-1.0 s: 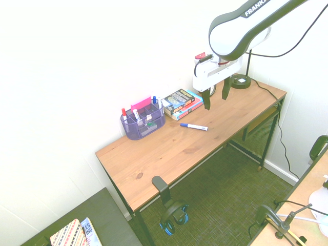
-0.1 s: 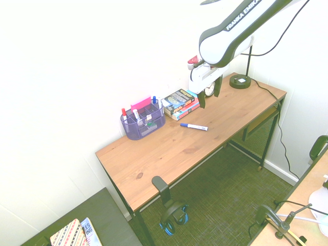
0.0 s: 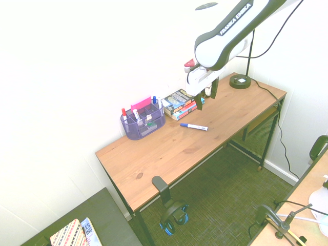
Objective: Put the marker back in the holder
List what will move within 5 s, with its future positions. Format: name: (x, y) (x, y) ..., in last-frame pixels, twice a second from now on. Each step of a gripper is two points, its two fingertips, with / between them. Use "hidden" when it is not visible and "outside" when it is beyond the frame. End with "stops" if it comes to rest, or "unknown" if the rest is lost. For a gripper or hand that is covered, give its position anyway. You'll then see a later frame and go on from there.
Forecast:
white marker with blue cap: (194, 127) (194, 127) (194, 127) (194, 127) (194, 127) (194, 126) (193, 122) (192, 115) (191, 109) (172, 101) (142, 97)
robot gripper: (200, 110)/(213, 99) (195, 121)/(206, 110) (193, 126)/(202, 115) (192, 130)/(201, 118) (193, 131)/(201, 120) (194, 129)/(199, 122) (193, 124)/(197, 119) (192, 118)/(195, 113) (190, 111)/(193, 107) (172, 104)/(175, 99) (140, 99)/(143, 95)

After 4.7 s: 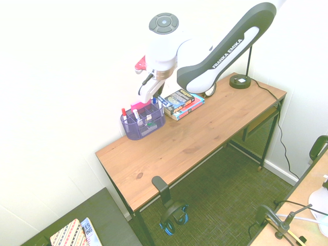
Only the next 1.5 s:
white marker with blue cap: (157, 96) (129, 99) (123, 105) (120, 111)
robot gripper: (155, 98)/(158, 94) (127, 100)/(131, 97) (122, 106)/(126, 103) (119, 112)/(122, 109)

